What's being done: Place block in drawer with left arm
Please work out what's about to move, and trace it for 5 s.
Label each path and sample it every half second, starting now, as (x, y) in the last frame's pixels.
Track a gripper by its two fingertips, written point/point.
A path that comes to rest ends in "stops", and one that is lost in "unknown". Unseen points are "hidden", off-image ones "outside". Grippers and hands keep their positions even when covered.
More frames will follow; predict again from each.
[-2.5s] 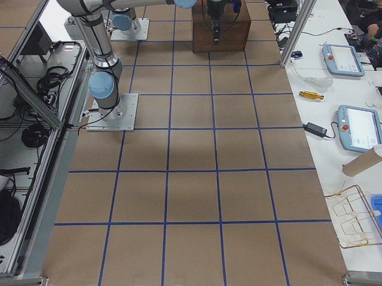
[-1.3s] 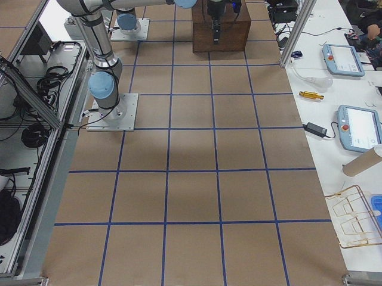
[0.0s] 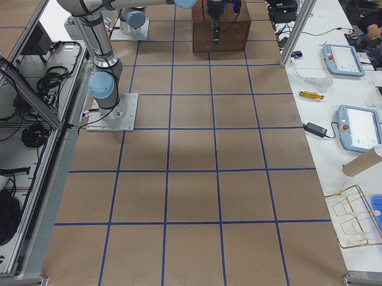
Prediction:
robot's left gripper: (190, 2)/(192, 4) (189, 9)/(190, 11) (188, 11)/(190, 13) (188, 12)/(190, 14) (188, 13)/(190, 15) (188, 14)/(190, 16) (189, 16)/(190, 17) (189, 16)/(191, 18) (190, 15)/(191, 17) (190, 13)/(190, 15) (189, 11)/(190, 13)

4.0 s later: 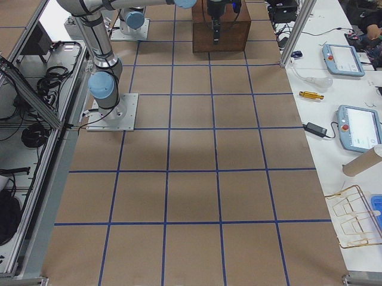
robot's left gripper: (190, 15)/(191, 17) (190, 13)/(190, 15) (189, 11)/(190, 12) (188, 9)/(189, 11) (188, 8)/(189, 9) (190, 0)/(192, 2) outside outside outside/(192, 1) (204, 7)/(194, 6) (205, 10)/(195, 8)

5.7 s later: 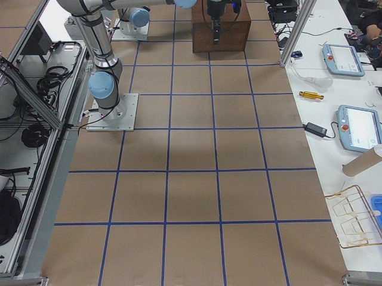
robot's left gripper: (203, 10)/(194, 9) (202, 12)/(193, 10) (201, 13)/(192, 12) (200, 14)/(194, 13) (200, 13)/(194, 12) (202, 8)/(196, 7) outside outside (196, 2)/(189, 1) (196, 7)/(189, 5) (197, 9)/(190, 8)

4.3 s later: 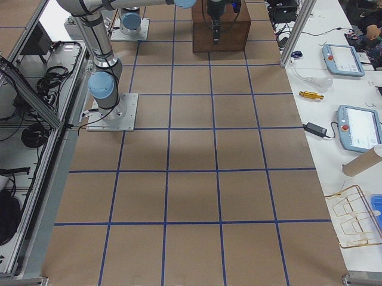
robot's left gripper: (195, 6)/(188, 4) (196, 9)/(190, 7) (196, 11)/(190, 9) (196, 13)/(189, 12) (198, 13)/(188, 11) (200, 4)/(189, 2) outside outside/(188, 1) outside/(188, 2) outside outside/(190, 1)

